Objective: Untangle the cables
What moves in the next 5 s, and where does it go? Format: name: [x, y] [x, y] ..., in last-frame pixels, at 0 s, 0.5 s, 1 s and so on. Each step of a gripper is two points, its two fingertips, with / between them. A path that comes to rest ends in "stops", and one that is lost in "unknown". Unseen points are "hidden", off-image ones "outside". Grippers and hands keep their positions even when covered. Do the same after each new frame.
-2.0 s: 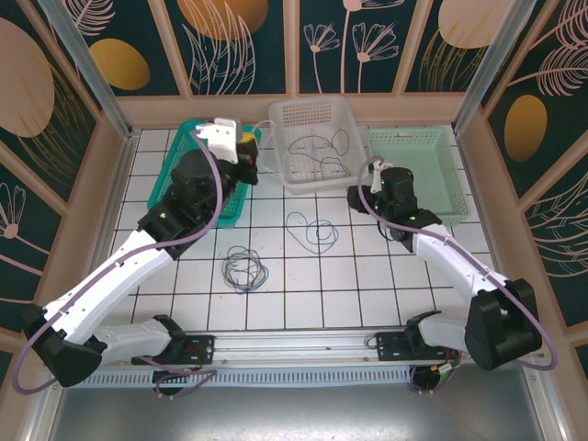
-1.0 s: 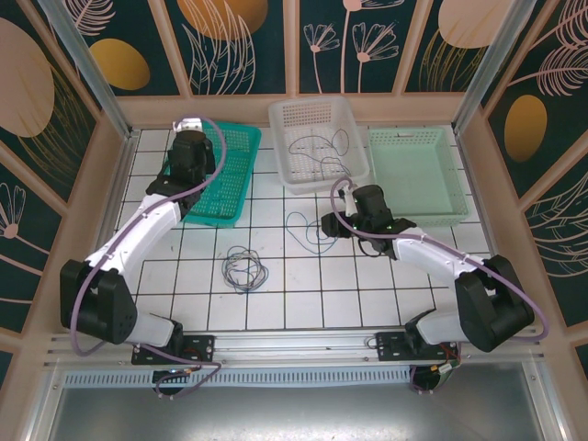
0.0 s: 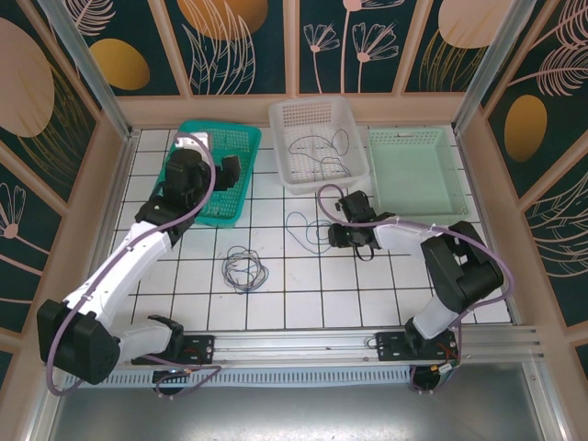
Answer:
blue cable: [313, 232] [313, 232] [313, 231] [317, 219] [339, 186] [392, 157] [423, 176] [401, 185] stops
robot's left gripper: [201, 159]/[231, 158] [209, 175]/[237, 175] [212, 176]/[239, 176] [253, 197]/[276, 202] [266, 194]/[288, 200] [266, 193]/[288, 199] [264, 196]/[286, 202] [262, 200]/[284, 205] [251, 204]/[276, 207] [228, 216]/[256, 212] [225, 223]/[249, 219]
robot's right gripper: [333, 237]/[343, 236] [329, 234]/[337, 233] [333, 231]/[333, 231] [336, 205]/[336, 205] [358, 171]/[359, 171] [422, 134]/[422, 134] [455, 150]/[456, 150] [425, 171]/[427, 172] [409, 164]/[432, 175] [333, 192]/[351, 189] [279, 252]/[292, 243]

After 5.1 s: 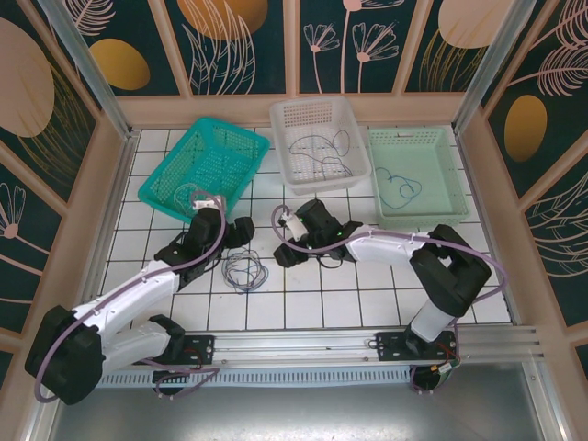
dark purple cable: [244, 268] [244, 268] [244, 268] [260, 264] [274, 257] [288, 243] [295, 237] stops
white cable: [244, 270] [244, 270] [244, 270] [260, 266] [275, 258] [288, 245] [296, 240] [299, 239] stops
blue cable: [245, 271] [245, 271] [245, 271] [261, 267] [275, 259] [289, 246] [296, 240] [299, 240] stops
black cable: [244, 268] [244, 268] [244, 268] [260, 265] [275, 257] [288, 244] [296, 239] [299, 239] [300, 240] stops
robot's left gripper: [223, 226]/[247, 222] [214, 231]/[237, 225] [212, 267]/[230, 257] [217, 268]/[235, 259] [249, 250]/[262, 246] [274, 235]/[288, 234] [278, 233]/[293, 236] [269, 216]/[290, 221] [285, 221]/[304, 225] [298, 212]/[314, 216] [310, 209]/[310, 209]
robot's right gripper: [277, 255]/[290, 246] [267, 260]/[279, 251] [254, 265]/[267, 255] [263, 260]/[264, 259] [299, 244]/[299, 244] [307, 232]/[307, 232] [308, 228]/[308, 228] [314, 225]/[314, 225] stops

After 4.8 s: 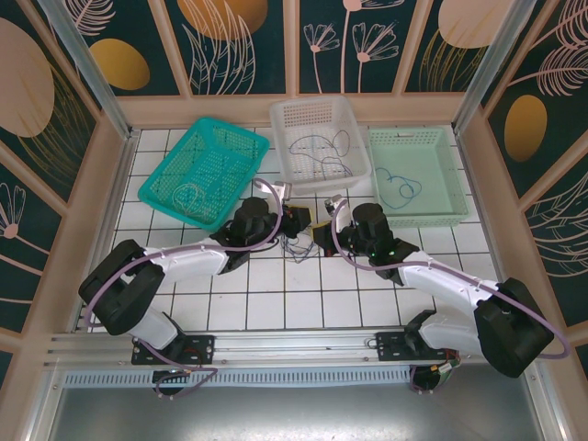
dark purple cable: [299, 237] [300, 242] [300, 240] [300, 238] [300, 237] [303, 236] [307, 226] [313, 220] [317, 210] [318, 204] [317, 204]
white cable: [300, 242] [300, 244] [300, 244] [300, 244] [300, 244] [301, 244] [305, 243] [312, 244] [319, 243] [318, 240] [312, 239]
blue cable: [299, 243] [300, 245] [300, 245] [300, 245] [300, 245] [301, 245] [305, 243] [312, 245] [319, 245] [317, 243] [312, 242]
black cable: [299, 243] [300, 245] [300, 245] [300, 245] [300, 245] [301, 245] [305, 243] [312, 244] [319, 244] [317, 242] [312, 241]
robot's left gripper: [307, 209]/[312, 210] [309, 205]/[309, 205] [310, 202]/[310, 202] [312, 195]/[312, 195] [312, 195]/[312, 195] [293, 198]/[307, 199] [282, 212]/[303, 215] [286, 219]/[302, 222] [286, 221]/[301, 224] [302, 217]/[317, 227] [315, 214]/[315, 214]
robot's right gripper: [311, 229]/[311, 229] [317, 230]/[330, 225] [314, 241]/[333, 230] [301, 243]/[317, 233] [309, 235]/[311, 235] [315, 232]/[316, 231] [316, 219]/[316, 219] [314, 204]/[314, 204] [318, 202]/[318, 202] [317, 192]/[317, 192] [316, 194]/[318, 193]

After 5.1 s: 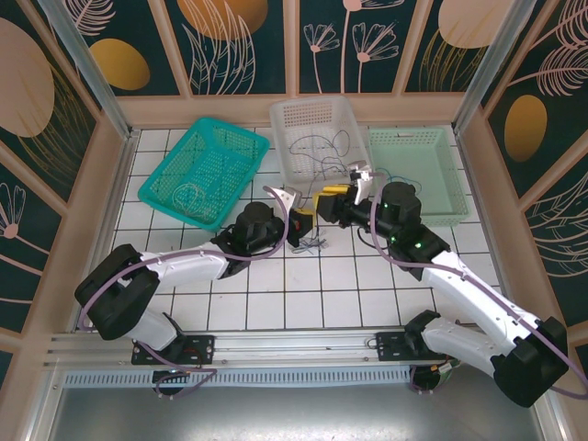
dark purple cable: [317, 204] [318, 205] [319, 206] [316, 206] [312, 197] [313, 182] [316, 184] [317, 187] stops
white cable: [311, 239] [313, 235] [315, 231] [312, 231] [312, 231] [304, 226] [311, 232] [310, 233] [308, 234] [306, 236] [304, 238]
blue cable: [311, 242] [312, 237] [314, 232] [312, 232] [312, 232] [303, 225] [311, 232] [310, 233] [308, 234] [306, 236] [304, 238]
black cable: [311, 241] [312, 236] [314, 232] [312, 232] [312, 231] [301, 222] [310, 230] [308, 232] [307, 234] [305, 236] [304, 238]
robot's left gripper: [315, 214]/[315, 214] [314, 200]/[314, 200] [319, 191]/[319, 191] [324, 195]/[324, 195] [320, 179]/[320, 179] [316, 142]/[316, 142] [314, 150]/[314, 150] [322, 169]/[322, 169] [323, 165]/[323, 165] [316, 154]/[316, 154] [327, 164]/[327, 164]
robot's right gripper: [315, 195]/[324, 190] [326, 226]/[346, 217] [311, 234]/[329, 222] [305, 222]/[326, 211] [304, 224]/[316, 217] [315, 243]/[327, 237] [316, 239]/[334, 230] [312, 237]/[333, 224] [308, 243]/[321, 235] [313, 242]/[331, 230] [311, 229]/[332, 216]

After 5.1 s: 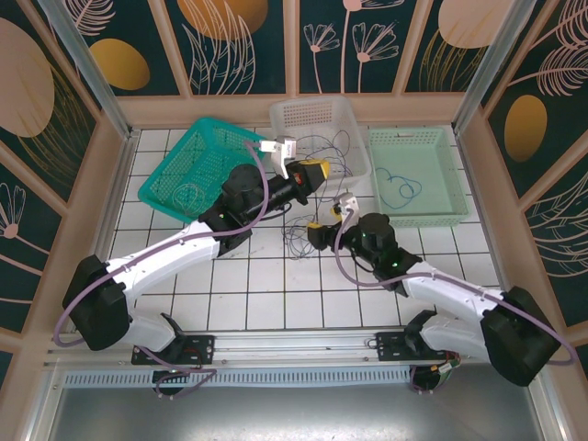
dark purple cable: [318, 190] [318, 189] [309, 173] [306, 170] [305, 175] [307, 181] [302, 173] [288, 152] [269, 129] [302, 124] [310, 126]
white cable: [304, 238] [309, 241] [314, 245] [315, 246] [311, 247] [308, 248] stops
blue cable: [304, 238] [309, 241] [315, 241] [317, 244] [313, 250] [310, 252] stops
black cable: [303, 238] [309, 242] [315, 243] [317, 248] [311, 255] [307, 257] stops
robot's left gripper: [327, 163]/[327, 163] [328, 163]/[328, 163] [309, 137]/[309, 137] [296, 129]/[296, 129] [299, 138]/[299, 138] [304, 145]/[304, 145] [308, 147]/[308, 147] [275, 108]/[275, 108] [267, 43]/[267, 43] [286, 28]/[287, 28] [311, 43]/[312, 43]
robot's right gripper: [309, 224]/[331, 211] [296, 211]/[314, 203] [304, 233]/[316, 228] [315, 246]/[326, 241] [317, 235]/[337, 225] [319, 222]/[340, 209] [315, 209]/[322, 204] [323, 241]/[324, 241] [326, 249]/[326, 249] stops

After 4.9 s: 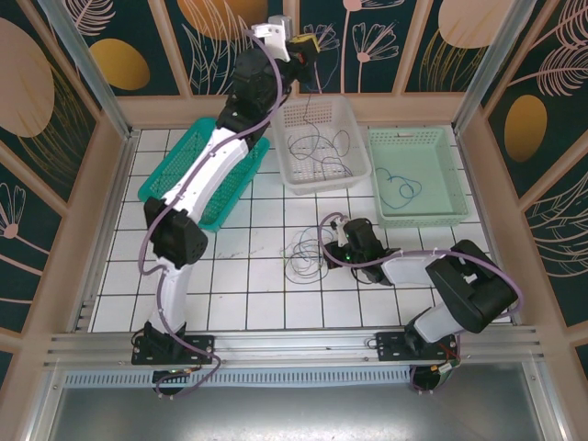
dark purple cable: [311, 120] [307, 147] stops
white cable: [306, 252] [306, 252] [306, 251] [308, 245] [310, 224] [308, 205] [307, 198] [301, 183] [286, 160] [257, 141] [211, 127]
blue cable: [308, 253] [308, 253] [308, 253] [309, 253] [311, 249] [314, 242] stops
black cable: [306, 260] [306, 260] [306, 261] [307, 260] [311, 252] [314, 243] stops
robot's left gripper: [310, 35]/[310, 35] [301, 87]/[314, 85] [289, 107]/[315, 105] [273, 131]/[301, 132] [276, 181]/[301, 188] [296, 185]/[315, 203] [313, 187]/[322, 199] [306, 172]/[306, 172] [281, 131]/[281, 131] [243, 109]/[243, 109] [195, 116]/[195, 116]
robot's right gripper: [325, 249]/[325, 249] [325, 246]/[325, 246] [325, 240]/[325, 240] [323, 228]/[324, 227] [319, 192]/[319, 192] [313, 169]/[313, 169] [313, 170]/[313, 169] [321, 169]/[341, 162] [321, 208]/[342, 204] [317, 217]/[336, 215] [317, 217]/[337, 216]

